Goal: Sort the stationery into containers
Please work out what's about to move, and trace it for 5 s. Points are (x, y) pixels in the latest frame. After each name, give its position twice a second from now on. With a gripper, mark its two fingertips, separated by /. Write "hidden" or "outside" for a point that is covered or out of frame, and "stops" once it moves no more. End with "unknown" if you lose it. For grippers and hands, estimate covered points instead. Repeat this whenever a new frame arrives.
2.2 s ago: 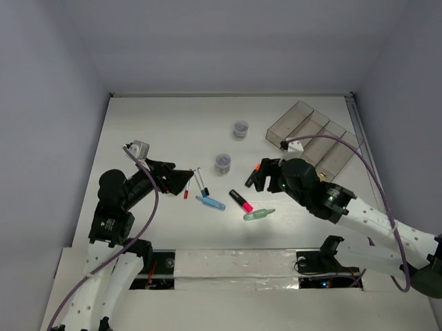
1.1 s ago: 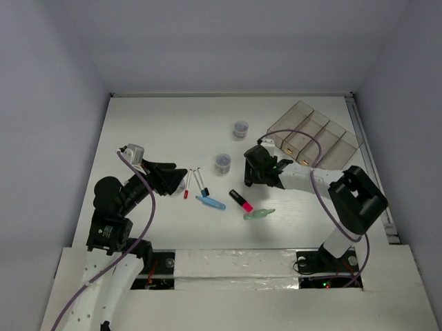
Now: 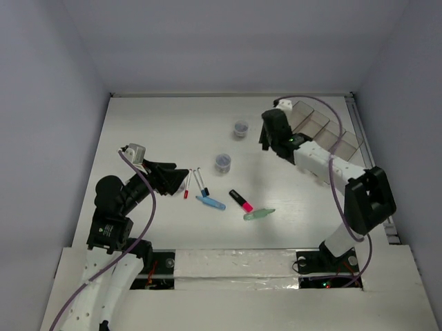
orange-capped black highlighter: (269, 139) (282, 129) (287, 130) hidden (283, 129) stops
pink-capped black highlighter: (241, 201) (241, 201) (241, 201) (241, 201) (241, 201) (241, 196) (258, 166) (293, 116) (293, 120) (294, 128) (294, 128)
robot's right gripper: (265, 134)/(271, 135) (288, 118)/(293, 120) (284, 113)/(294, 117) (231, 176)/(244, 170) (232, 207)/(244, 199) (240, 199)/(245, 196) (255, 163)/(261, 162) (289, 113)/(294, 115) (289, 117)/(294, 119) (289, 115)/(291, 116) (220, 151)/(239, 145)

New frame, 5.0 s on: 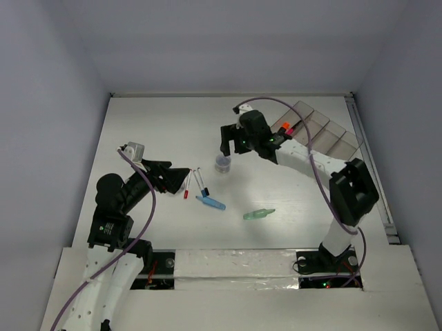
small clear jar of clips: (222, 163) (224, 162) (228, 157) hidden (312, 123) (311, 128) (310, 131) stops
robot's right gripper: (222, 148)/(241, 143) (215, 165)/(234, 158) (223, 156)/(236, 152) (306, 104)/(320, 109) (308, 116)/(322, 121) (308, 117)/(324, 123) (281, 109)/(298, 112) (235, 120)/(254, 116) (236, 129)/(250, 126) (244, 125)/(256, 123) (296, 113)/(309, 115)

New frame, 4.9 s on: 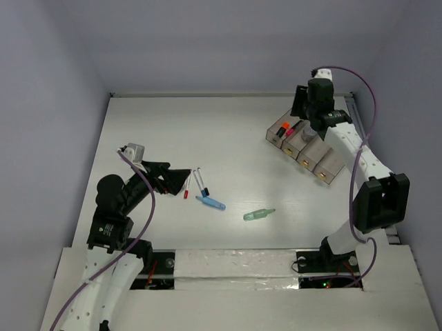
small clear jar of clips: (177, 184) (177, 184) (177, 184) (177, 184) (177, 184) (177, 184) (177, 184) (174, 182) (172, 157) hidden hidden
robot's left gripper: (170, 163)/(190, 169) (170, 163)/(190, 169) (170, 163)/(190, 169) (170, 163)/(190, 169) (166, 165)/(187, 165) (161, 176)/(184, 170) (165, 185)/(186, 180) (168, 181)/(181, 178) (171, 145)/(186, 143) (257, 123)/(273, 125) (293, 123)/(307, 125)
robot's right gripper: (293, 107)/(306, 109) (298, 128)/(311, 131) (299, 134)/(311, 137) (304, 129)/(316, 133) (299, 124)/(319, 131) (276, 138)/(294, 141) (270, 153)/(287, 154) (268, 154)/(284, 154) (275, 151)/(291, 150) (309, 137)/(328, 134) (314, 145)/(333, 142)

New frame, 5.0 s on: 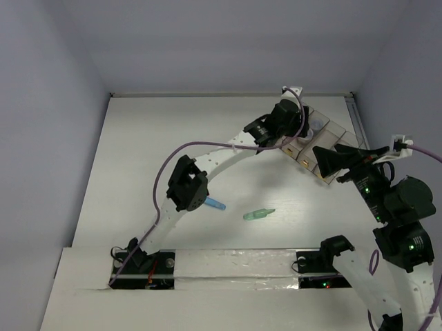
black-capped white marker: (203, 181) hidden hidden hidden (203, 181) (203, 181) (203, 181) (203, 181) (207, 177) (235, 158) (319, 145)
robot's left gripper: (294, 124)/(308, 126) (294, 134)/(307, 136) (291, 135)/(304, 138) (287, 130)/(310, 136) (209, 113)/(231, 111) (174, 178)/(197, 176) (167, 175)/(189, 173) (164, 173)/(186, 171) (165, 174)/(186, 172) (181, 179)/(198, 178) (189, 180)/(204, 178)
robot's right gripper: (314, 145)/(333, 143) (312, 149)/(332, 147) (312, 152)/(331, 149) (310, 154)/(329, 151) (291, 161)/(293, 160) (231, 185)/(236, 184) (205, 171)/(211, 169) (201, 176)/(205, 174) (201, 171)/(201, 171) (233, 144)/(233, 144) (335, 131)/(335, 131)

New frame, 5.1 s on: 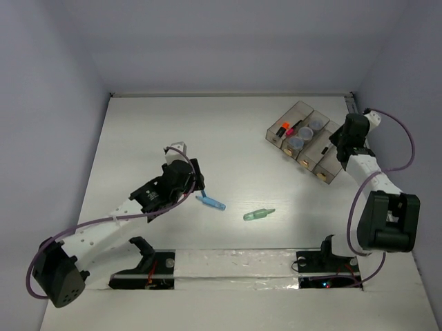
black-capped white marker: (331, 143) (322, 149) hidden hidden hidden (320, 157) (320, 157) hidden hidden hidden hidden
red-capped white marker: (188, 184) (188, 184) (187, 184) (188, 183) (217, 156) (259, 130) (318, 133) (327, 139) (326, 141) hidden hidden
robot's left gripper: (187, 179)/(202, 177) (182, 187)/(195, 185) (182, 188)/(191, 187) (184, 180)/(189, 179) (184, 168)/(187, 168) (262, 126)/(265, 126) (324, 128)/(326, 129) (328, 135)/(329, 135) (325, 139)/(328, 140) (320, 138)/(329, 141) (310, 113)/(326, 120)
robot's right gripper: (336, 134)/(336, 134) (324, 137)/(331, 144) (303, 121)/(313, 128) (287, 138)/(299, 141) (286, 142)/(302, 145) (310, 124)/(329, 124) (312, 139)/(330, 136) (308, 151)/(324, 144) (307, 153)/(322, 146) stops

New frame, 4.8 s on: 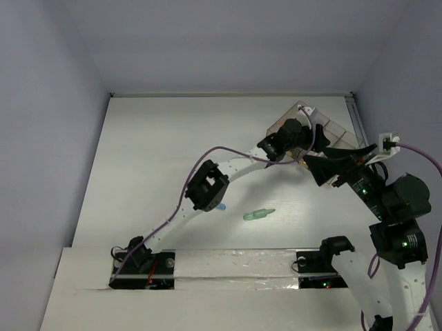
blue-capped white marker: hidden (200, 183) (200, 183) (200, 183) (202, 179) (282, 151) (330, 140) (324, 148) (321, 151) stops
robot's left gripper: (318, 135)/(330, 140) (217, 79)/(241, 82) (158, 159)/(182, 158) (136, 170)/(160, 167) (135, 167)/(160, 164) (142, 165)/(167, 164) (150, 163)/(175, 165) (151, 163)/(176, 165) (151, 163)/(176, 164) stops
robot's right gripper: (304, 154)/(321, 147) (296, 153)/(296, 153) (222, 184)/(232, 180) (199, 181)/(208, 175) (201, 176)/(201, 176) (269, 125)/(269, 125) (334, 138)/(334, 138) (324, 134)/(334, 141) (252, 152)/(256, 152) (220, 208)/(230, 199) (217, 215)/(226, 205)

